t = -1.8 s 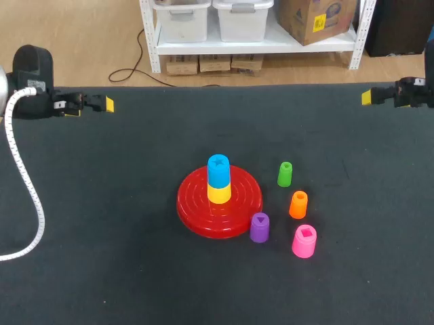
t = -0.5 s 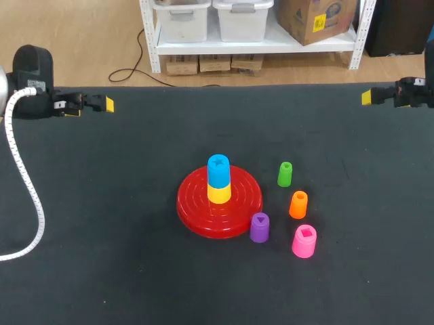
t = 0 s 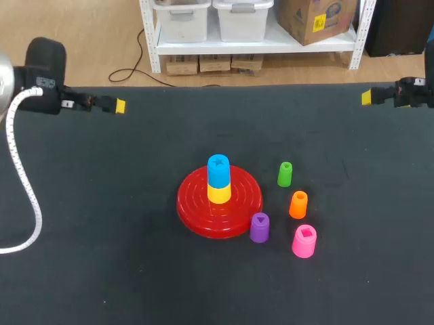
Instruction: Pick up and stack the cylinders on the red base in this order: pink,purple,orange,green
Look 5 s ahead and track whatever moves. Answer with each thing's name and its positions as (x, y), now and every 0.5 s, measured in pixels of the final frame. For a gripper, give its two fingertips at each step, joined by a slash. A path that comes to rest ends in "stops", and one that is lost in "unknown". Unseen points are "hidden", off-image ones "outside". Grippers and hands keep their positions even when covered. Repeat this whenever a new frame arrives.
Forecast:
robot's left gripper: (91, 105)/(121, 108) (110, 118)/(129, 141) (120, 121)/(121, 154) stops
robot's right gripper: (365, 100)/(395, 103) (365, 100)/(395, 103) (365, 100)/(395, 103) (365, 100)/(395, 103) (365, 100)/(395, 103) (365, 100)/(395, 103) (365, 100)/(395, 103) (365, 100)/(395, 103) (360, 106)/(391, 106) (320, 148)/(350, 134) (304, 208)/(334, 182)

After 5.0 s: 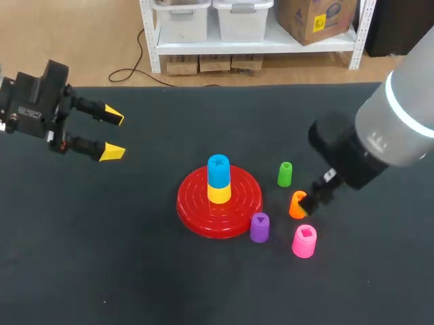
pink cylinder: (304, 241) (304, 241) (304, 241) (304, 241) (304, 241) (304, 241) (303, 233) (304, 218) (305, 215) (276, 186) (244, 162)
robot's right gripper: (304, 208)/(334, 182) (298, 230)/(332, 203) (297, 241)/(331, 216) (295, 242)/(327, 216) (302, 238)/(318, 225) (301, 239)/(314, 227) (299, 234)/(312, 222) (298, 213)/(311, 201) (303, 214)/(316, 202) (276, 189)/(290, 177) (232, 146)/(246, 135)

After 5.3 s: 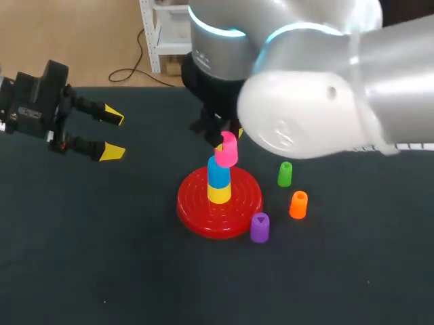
pink cylinder: (226, 149) (218, 150) (218, 152) stops
robot's right gripper: (220, 146)/(235, 135) (212, 147)/(226, 136) (211, 150)/(225, 139) (214, 156)/(229, 145) (205, 157)/(227, 139) (237, 180)/(272, 151) (245, 211)/(279, 184) (242, 228)/(275, 201) (248, 230)/(278, 206) (255, 227)/(269, 215) (254, 224)/(267, 213)

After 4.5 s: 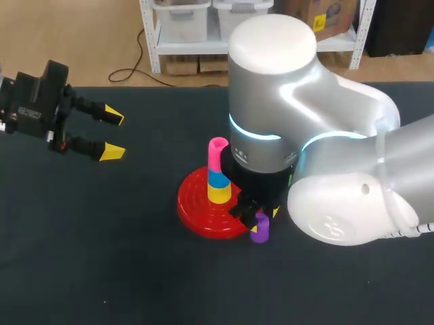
purple cylinder: (260, 227) (261, 221) (263, 215) (264, 209) (251, 160) (232, 132) (220, 132) (218, 136) stops
robot's right gripper: (255, 227)/(269, 215) (254, 224)/(267, 213) (256, 224)/(267, 215) (259, 207)/(271, 197) (248, 154)/(261, 144) (225, 126)/(240, 116) (214, 128)/(228, 119) (212, 131)/(226, 122) (215, 139)/(229, 131) (214, 122)/(246, 103) (281, 158)/(323, 138)

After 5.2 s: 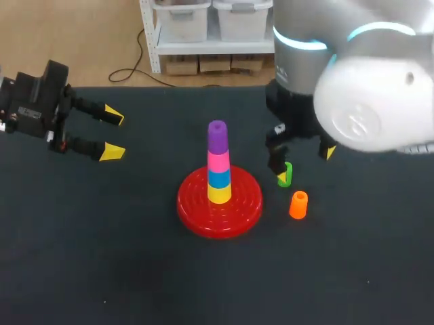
orange cylinder: (298, 204) (298, 204) (298, 204) (298, 204) (298, 205) (296, 188) (288, 152) (254, 106) (226, 110) (216, 114) (220, 118)
robot's right gripper: (285, 176)/(324, 156) (283, 202)/(319, 183) (290, 205)/(314, 193) (296, 203)/(313, 195) (298, 202)/(310, 195) (296, 193)/(306, 187) (287, 149)/(299, 143) (252, 100)/(265, 92) (215, 105)/(227, 97) (210, 107)/(223, 99) (215, 114)/(227, 106)

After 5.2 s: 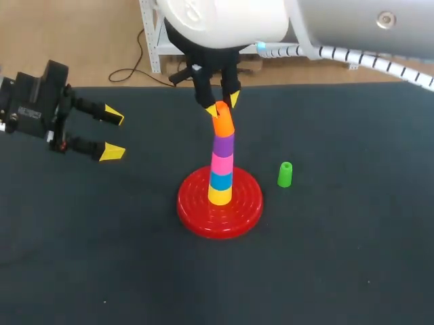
robot's right gripper: (217, 114)/(230, 107) (220, 115)/(233, 108) (222, 118)/(234, 111) (218, 101)/(258, 79) (278, 139)/(320, 121) (276, 169)/(314, 154) (272, 169)/(310, 155) (275, 167)/(313, 155) (277, 170)/(304, 161) (280, 169)/(296, 164) (283, 167)/(293, 163)

